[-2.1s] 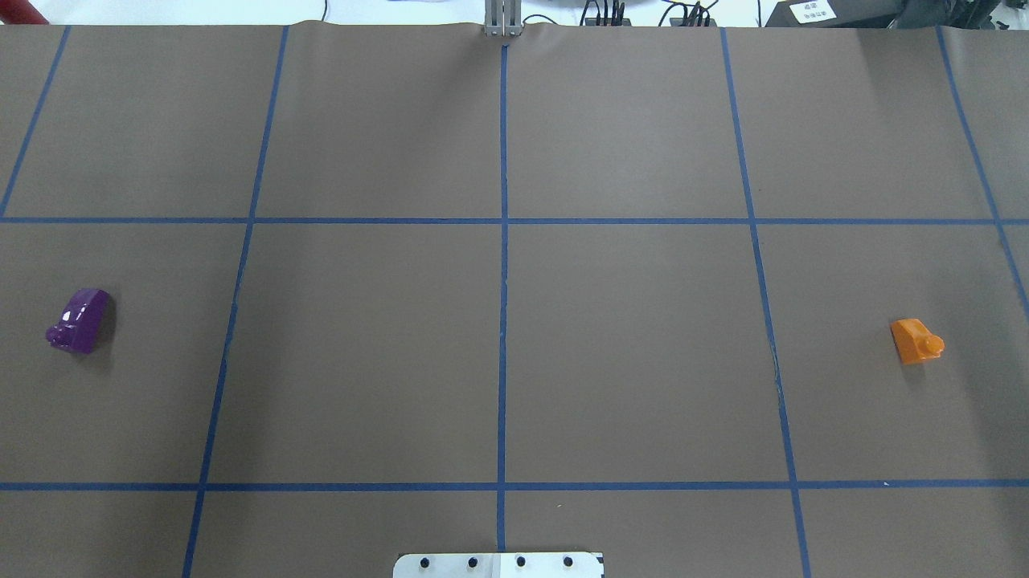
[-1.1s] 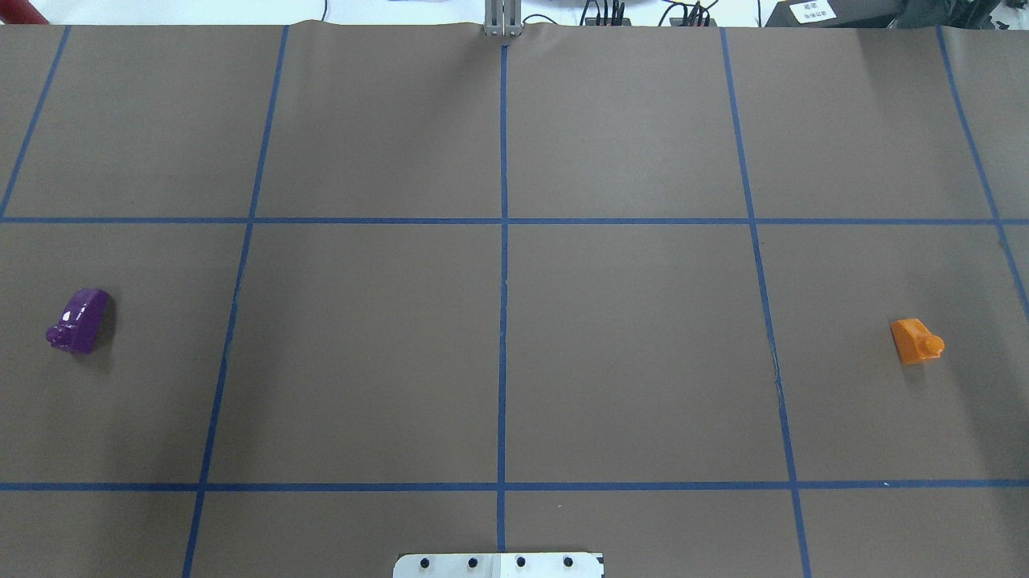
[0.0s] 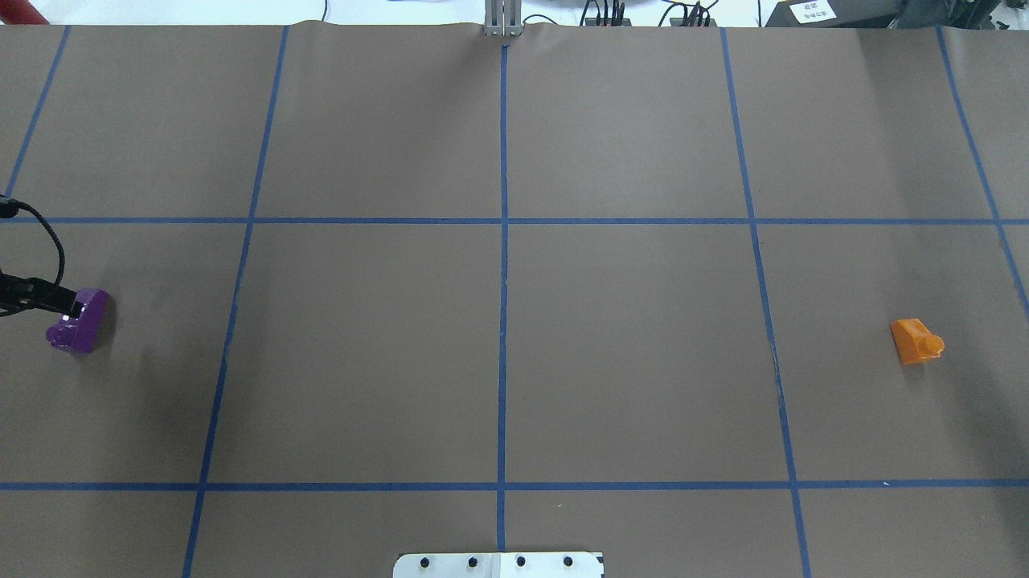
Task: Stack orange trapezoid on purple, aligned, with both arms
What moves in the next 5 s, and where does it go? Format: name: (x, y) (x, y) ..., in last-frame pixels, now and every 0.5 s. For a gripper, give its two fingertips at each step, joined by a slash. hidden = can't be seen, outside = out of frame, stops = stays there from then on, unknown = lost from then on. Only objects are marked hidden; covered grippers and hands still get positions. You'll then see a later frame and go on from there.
purple trapezoid block: (80, 321) (80, 321) (81, 320) (90, 305) (232, 310) (375, 315) (471, 319) (505, 325) stops
robot's left gripper: (19, 304)/(77, 310) (37, 323)/(94, 331) (58, 328)/(92, 333) (80, 315)/(101, 318) (179, 305)/(202, 306) (362, 323)/(386, 325) (470, 325)/(493, 327) (502, 334)/(524, 335) (503, 337)/(525, 338) (494, 335)/(531, 338) (469, 311)/(533, 317)

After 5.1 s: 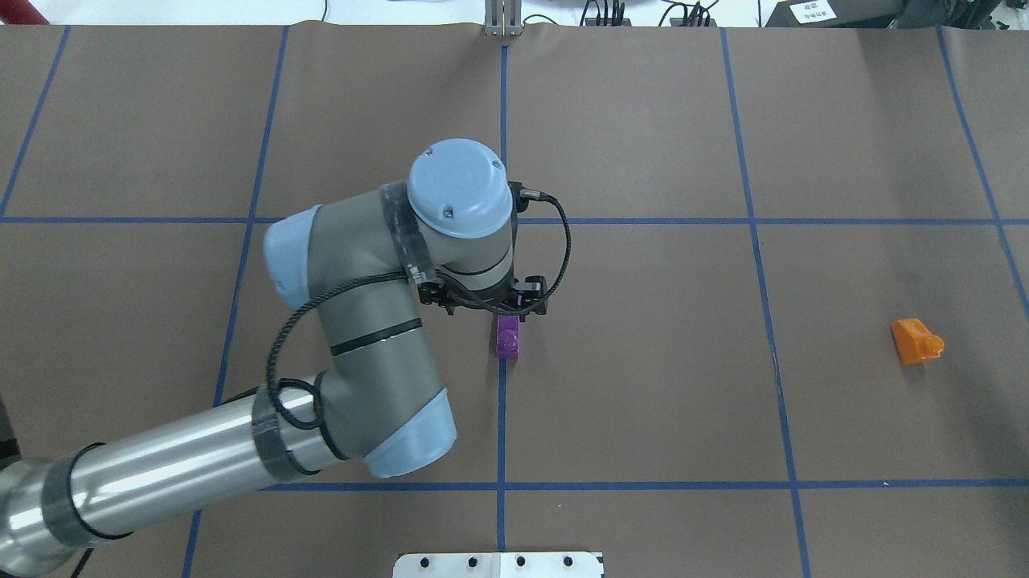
orange trapezoid block: (916, 340) (916, 340) (916, 340) (916, 340) (916, 340) (894, 332) (825, 306) (757, 280) (643, 294) (539, 315) (517, 321)
robot's left gripper: (452, 308)/(517, 316) (253, 292)/(317, 317) (205, 283)/(264, 314) (207, 283)/(266, 314) (209, 284)/(269, 315) (209, 285)/(269, 316) (166, 291)/(228, 320) (26, 260)/(98, 283) outside stops
robot's right gripper: outside (977, 305)/outside (925, 325)/(982, 320) (907, 341)/(961, 335) (901, 348)/(945, 342) (897, 338)/(916, 335) (856, 303)/(878, 300) (759, 273)/(782, 274) (612, 294)/(636, 297) (519, 313)/(543, 317) (505, 317)/(529, 321)

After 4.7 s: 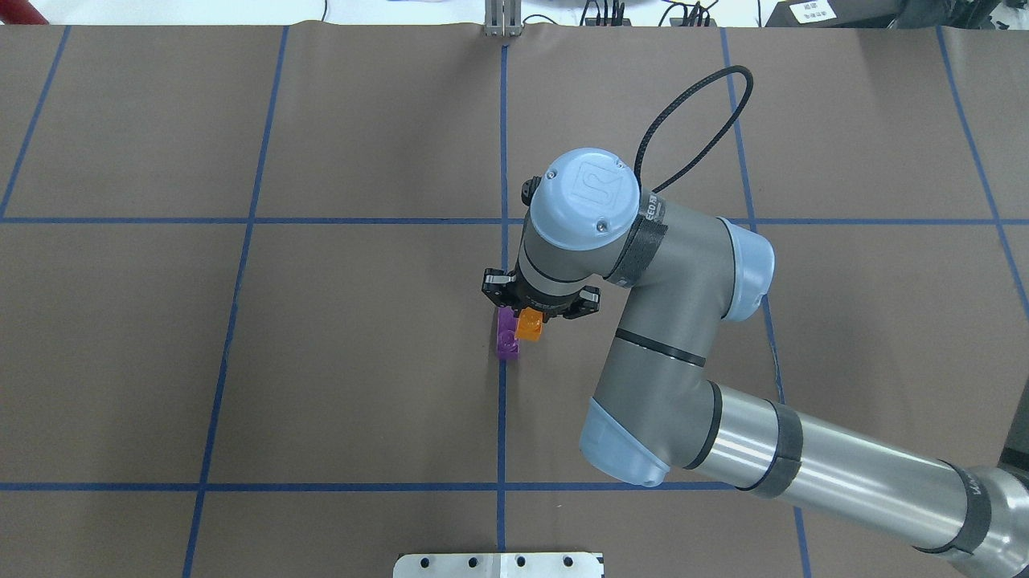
orange trapezoid block: (529, 318) (511, 322) (511, 326) (511, 328) (513, 328) (514, 332) stops
robot's right gripper: (514, 316)/(538, 320) (501, 318)/(525, 322) (502, 323)/(526, 327) (502, 325)/(526, 328) (503, 325)/(527, 328) (504, 328)/(527, 332) (502, 336)/(525, 339) (495, 338)/(534, 342) (484, 317)/(548, 325) (526, 251)/(593, 261) (651, 178)/(721, 180)

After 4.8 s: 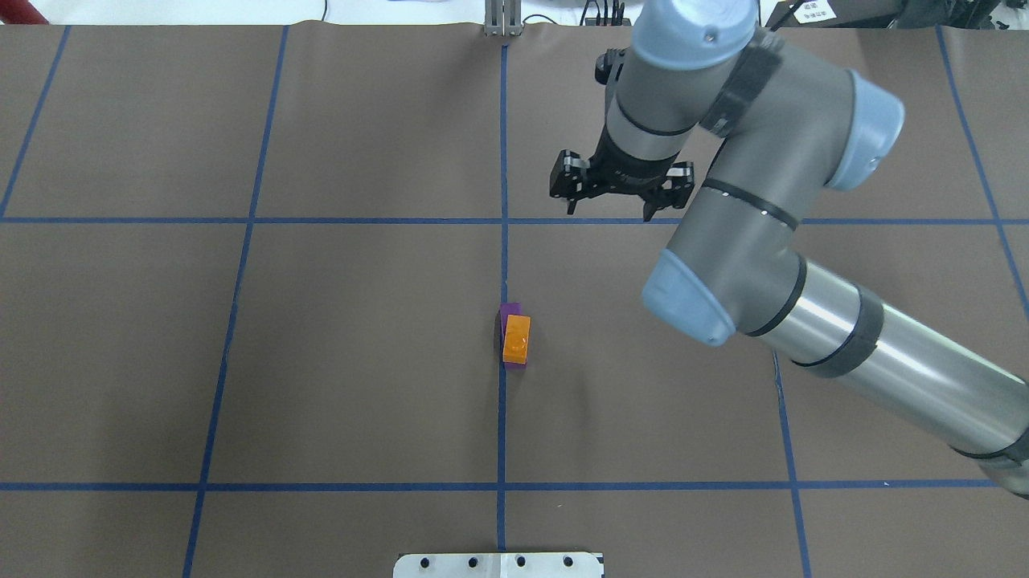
robot's right gripper: (590, 201)/(660, 207) (789, 159)/(856, 152) (1027, 194)/outside outside outside outside stops

